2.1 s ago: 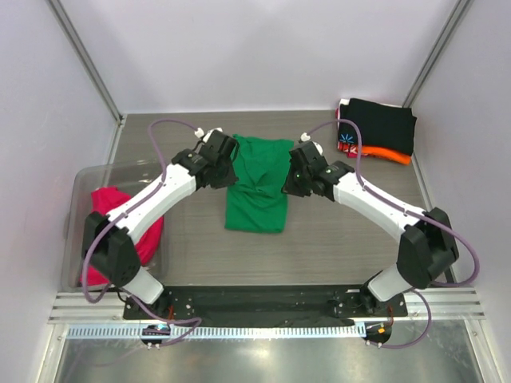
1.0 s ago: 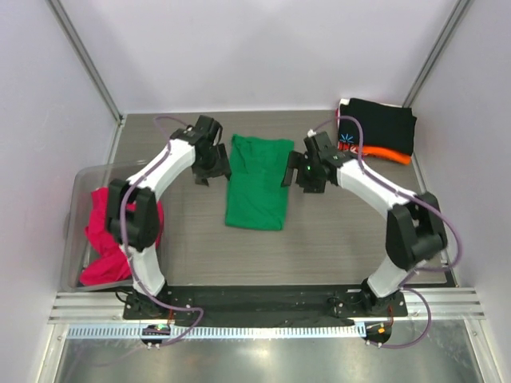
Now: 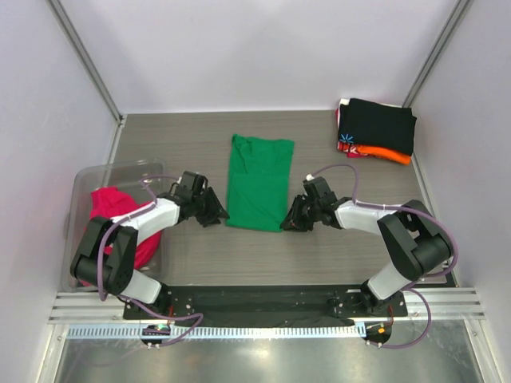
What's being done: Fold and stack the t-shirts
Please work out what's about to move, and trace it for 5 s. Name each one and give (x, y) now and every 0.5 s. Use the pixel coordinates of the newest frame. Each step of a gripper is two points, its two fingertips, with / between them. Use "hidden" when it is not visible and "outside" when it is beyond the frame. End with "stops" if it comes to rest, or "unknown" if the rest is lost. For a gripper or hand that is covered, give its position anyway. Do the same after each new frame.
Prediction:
green t-shirt: (259, 183) (259, 183) (259, 183) (259, 197) (256, 200) (252, 194) (253, 189) (254, 187) (254, 187) (252, 187) (246, 207)
robot's left gripper: (221, 221)/(228, 216) (229, 225)/(231, 223) (225, 211)/(226, 211) (231, 241)/(231, 241) (225, 217)/(225, 217) (223, 179)/(223, 179) (235, 160)/(235, 159) (239, 154)/(240, 154) (225, 151)/(238, 145) (240, 195)/(250, 190) (236, 223)/(246, 219)
robot's right gripper: (281, 226)/(284, 228) (282, 227)/(282, 227) (289, 217)/(289, 217) (295, 240)/(296, 240) (290, 216)/(290, 216) (289, 189)/(289, 189) (293, 178)/(293, 178) (292, 171)/(293, 171) (283, 158)/(302, 163) (255, 205)/(269, 211) (272, 228)/(286, 233)

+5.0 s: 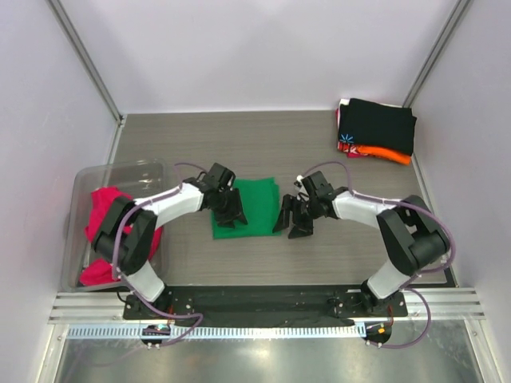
green t-shirt: (245, 208) (244, 211) (244, 211) (240, 210) (240, 210) (236, 213) (280, 176) (316, 143) (350, 112) (363, 114) (373, 119)
robot's left gripper: (235, 225)/(246, 221) (212, 189)/(232, 186) (217, 202)/(228, 200) (208, 199)/(226, 196) (185, 180)/(209, 177) (170, 217)/(194, 214) (167, 214)/(192, 211) (168, 214)/(193, 210) stops
robot's right gripper: (274, 230)/(288, 235) (270, 203)/(292, 206) (267, 188)/(287, 192) (271, 188)/(289, 193) (261, 189)/(274, 193) (259, 196)/(259, 197) (296, 155)/(297, 155) (335, 116)/(336, 116) (361, 91)/(362, 91) (377, 95)/(378, 95) (401, 101)/(426, 108)

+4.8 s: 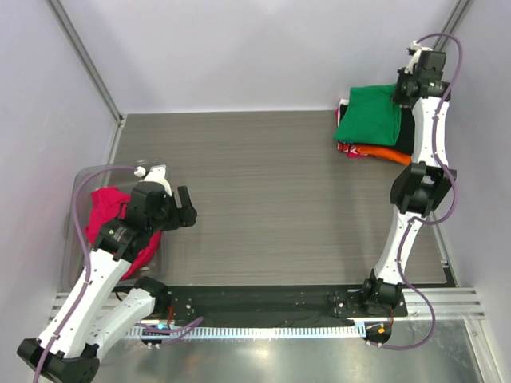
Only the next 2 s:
robot's right gripper: (395, 98)/(396, 98) (396, 104)/(421, 112) (366, 76)/(391, 86) (295, 182)/(314, 187) (302, 215)/(318, 220)

